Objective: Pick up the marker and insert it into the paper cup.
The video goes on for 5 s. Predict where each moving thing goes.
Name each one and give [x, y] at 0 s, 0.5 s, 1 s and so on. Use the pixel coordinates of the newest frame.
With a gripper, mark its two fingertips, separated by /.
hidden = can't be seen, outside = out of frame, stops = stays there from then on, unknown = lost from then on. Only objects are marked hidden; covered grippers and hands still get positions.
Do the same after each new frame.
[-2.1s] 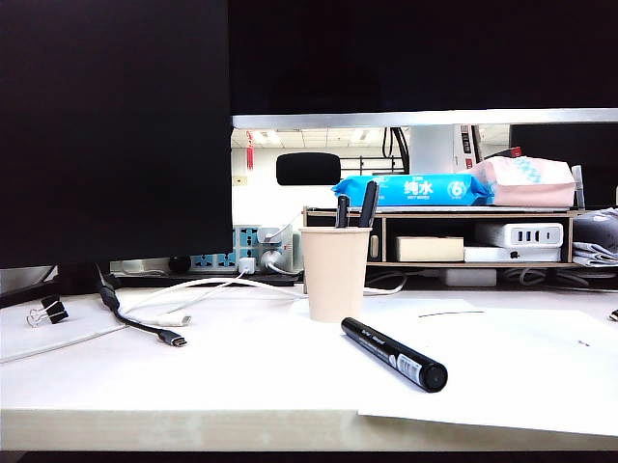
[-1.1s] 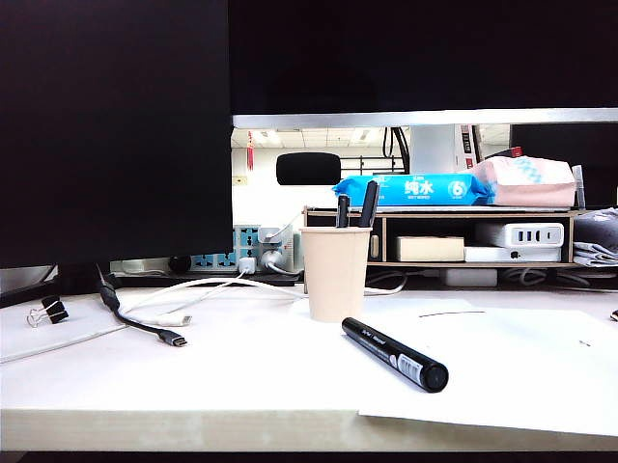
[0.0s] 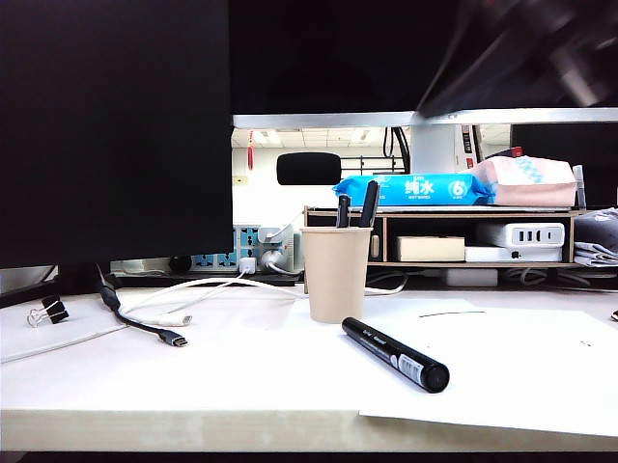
robot's left gripper: outside outside outside [5, 159]/[5, 159] [18, 163]/[18, 163] [9, 115]/[9, 115] [33, 130]/[33, 130] [125, 293]/[125, 293] [196, 253]/[196, 253] stops
robot's right gripper: [419, 120]/[419, 120] [374, 255]/[375, 255] [394, 265]/[394, 265] [377, 266]/[377, 266] [381, 264]/[382, 264] [381, 263]/[381, 263] [369, 252]/[369, 253] [401, 279]/[401, 279] [386, 316]/[415, 320] [384, 324]/[416, 325] [381, 335]/[425, 335]

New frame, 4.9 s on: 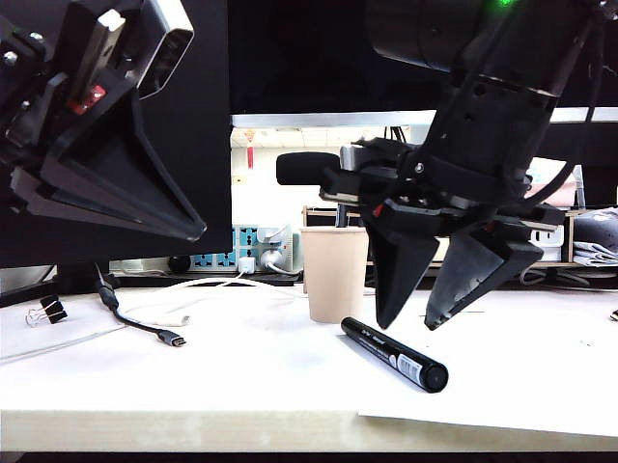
black marker: [395, 355] [395, 355] [394, 355] [391, 354] [387, 344] [352, 242] [325, 166] [323, 124] [316, 144] [312, 157] [309, 171]
robot's left gripper: [197, 252]/[197, 252] [199, 249]/[199, 249] [199, 249]/[199, 249] [199, 249]/[199, 249] [199, 249]/[199, 249] [199, 249]/[199, 249] [199, 249]/[199, 249] [224, 209]/[224, 209] [229, 185]/[229, 185] [231, 119]/[231, 119] [249, 152]/[249, 152]
robot's right gripper: [382, 327]/[426, 328] [385, 368]/[430, 366] [394, 366]/[418, 365] [396, 365]/[415, 365] [393, 361]/[412, 360] [355, 256]/[373, 259] [318, 144]/[333, 151] [322, 144]/[334, 150] [308, 160]/[320, 165] [308, 174]/[321, 177] [306, 192]/[318, 194]

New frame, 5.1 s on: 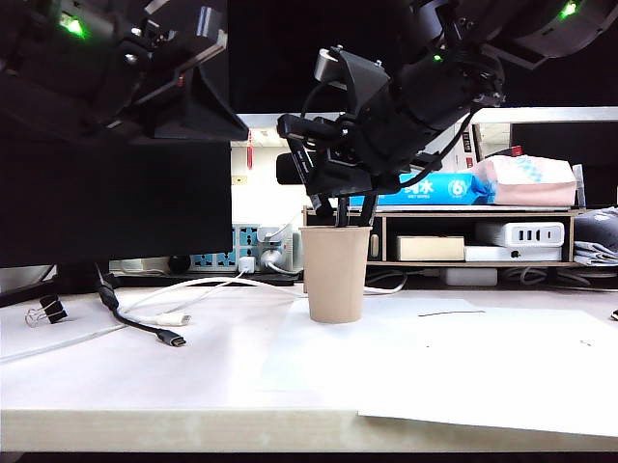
black marker: [309, 173] [313, 181] [314, 199] [314, 203] [314, 213] [311, 247] stops
robot's left gripper: [250, 151]/[250, 151] [254, 127]/[254, 127] [255, 127]/[255, 127] [255, 125]/[255, 125] [255, 125]/[255, 125] [255, 125]/[255, 125] [254, 130]/[254, 130] [254, 134]/[254, 134] [247, 155]/[247, 155] [213, 89]/[213, 89] outside
robot's right gripper: [306, 192]/[318, 195] [312, 195]/[324, 197] [313, 213]/[325, 214] [315, 218]/[327, 219] [315, 220]/[328, 220] [314, 219]/[329, 220] [316, 199]/[321, 200] [310, 136]/[310, 136] [370, 5]/[370, 5] outside outside

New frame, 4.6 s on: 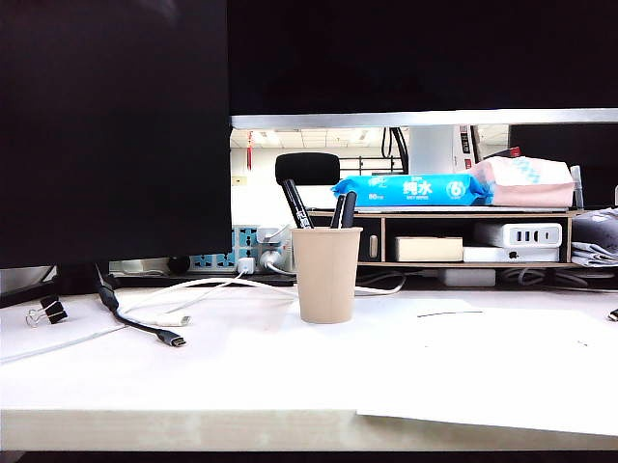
robot's left gripper: [182, 45]/[182, 45] outside outside [26, 60]/[26, 60] [26, 61]/[26, 61] outside outside outside outside outside outside
robot's right gripper: outside outside [553, 95]/[553, 95] [551, 159]/[551, 159] stops

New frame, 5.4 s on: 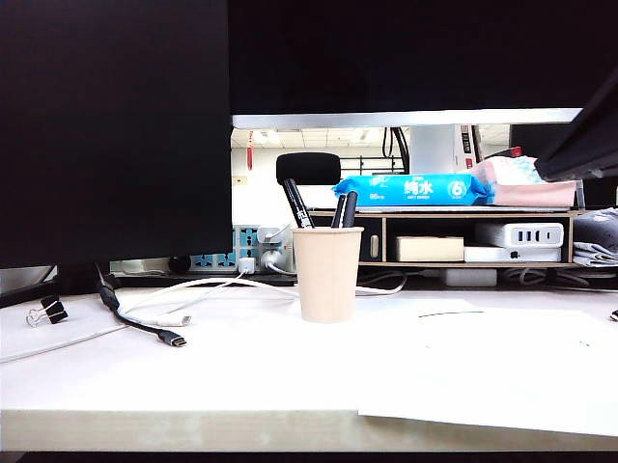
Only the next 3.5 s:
robot's right gripper: [552, 160]/[552, 160] [552, 160]/[552, 160] [605, 102]/[605, 102] outside outside outside outside outside

